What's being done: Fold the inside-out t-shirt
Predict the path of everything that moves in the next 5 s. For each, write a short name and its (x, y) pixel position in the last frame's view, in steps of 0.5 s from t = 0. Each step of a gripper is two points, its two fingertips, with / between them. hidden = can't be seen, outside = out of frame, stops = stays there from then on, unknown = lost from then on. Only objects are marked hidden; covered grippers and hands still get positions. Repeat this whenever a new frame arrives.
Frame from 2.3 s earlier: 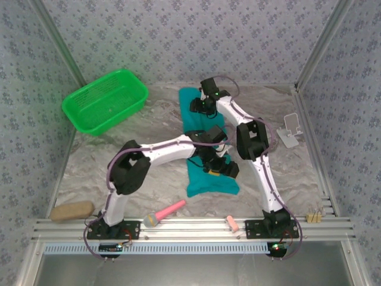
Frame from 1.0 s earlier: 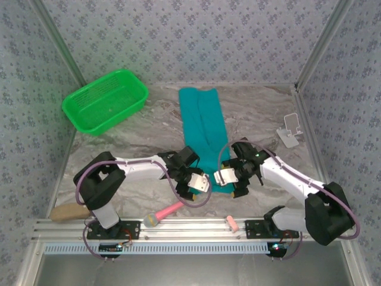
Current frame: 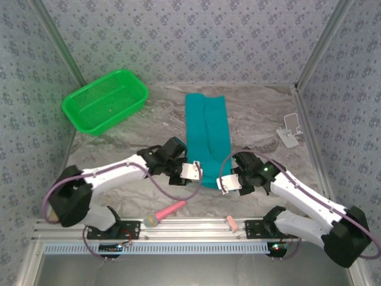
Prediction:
teal t-shirt: (208, 142) (203, 164) (201, 176) (202, 173) (204, 170) (204, 169) (204, 169) (204, 169) (203, 170) (201, 169) (199, 170)
robot's left gripper: (193, 178)/(193, 178) (184, 196)/(184, 197) (184, 170)/(184, 170) (188, 146)/(188, 146) (173, 116)/(184, 123) (169, 125)/(185, 126) (183, 141)/(195, 141) (188, 137)/(197, 138) (196, 136)/(197, 136) (183, 136)/(185, 136) (166, 142)/(176, 139)
robot's right gripper: (233, 184)/(233, 183) (229, 203)/(229, 202) (227, 181)/(227, 181) (228, 158)/(228, 157) (224, 146)/(238, 135) (244, 126)/(263, 129) (226, 149)/(238, 152) (224, 149)/(230, 151) (224, 147)/(224, 147) (215, 144)/(218, 144) (217, 143)/(228, 144)

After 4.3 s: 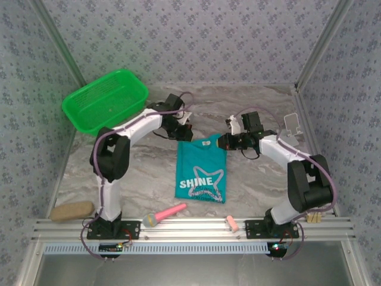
teal t-shirt: (201, 169) (200, 169) (199, 170) (198, 170) (199, 172) (199, 143) (199, 147) (201, 156) (203, 155) (202, 149) (207, 138)
robot's left gripper: (190, 141)/(191, 141) (174, 140)/(181, 138) (168, 148)/(177, 146) (172, 144)/(184, 142) (185, 145)/(188, 144) (185, 131)/(185, 131) (185, 124)/(185, 124) (186, 173)/(186, 173) (187, 152)/(187, 152) (185, 140)/(186, 141) (184, 131)/(188, 132)
robot's right gripper: (217, 144)/(217, 144) (215, 143)/(225, 145) (215, 142)/(225, 143) (210, 140)/(220, 141) (207, 143)/(212, 144) (209, 130)/(209, 130) (211, 117)/(211, 117) (212, 164)/(212, 163) (215, 148)/(216, 148) (211, 134)/(211, 134) (219, 130)/(223, 128)

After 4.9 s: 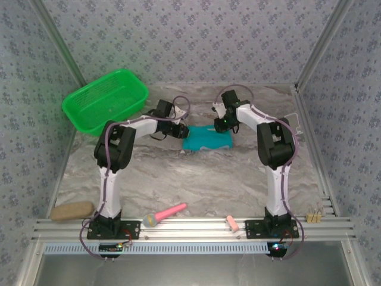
teal t-shirt: (207, 138) (208, 138) (208, 138) (208, 138) (208, 138) (208, 138) (201, 133) (184, 121) (166, 120) (163, 120) (163, 120)
robot's left gripper: (184, 133)/(187, 134) (174, 124)/(186, 125) (197, 129)/(207, 132) (192, 135)/(202, 138) (180, 115)/(192, 116) (184, 131)/(196, 131) (195, 129)/(196, 129) (169, 114)/(170, 113) (146, 112)/(152, 111) (145, 102)/(156, 102) (118, 120)/(141, 120)
robot's right gripper: (218, 129)/(221, 128) (228, 123)/(237, 123) (224, 128)/(226, 129) (219, 136)/(223, 137) (234, 116)/(244, 116) (227, 128)/(235, 131) (219, 132)/(220, 132) (196, 107)/(197, 107) (176, 111)/(180, 113) (187, 102)/(196, 106) (231, 110)/(253, 110)

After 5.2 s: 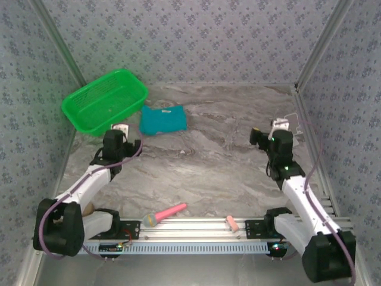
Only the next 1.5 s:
robot's left gripper: (115, 140)/(136, 141) (110, 141)/(130, 140) stops
robot's right gripper: (256, 129)/(278, 133) (256, 145)/(276, 147) (254, 137)/(274, 138) (253, 137)/(273, 138)

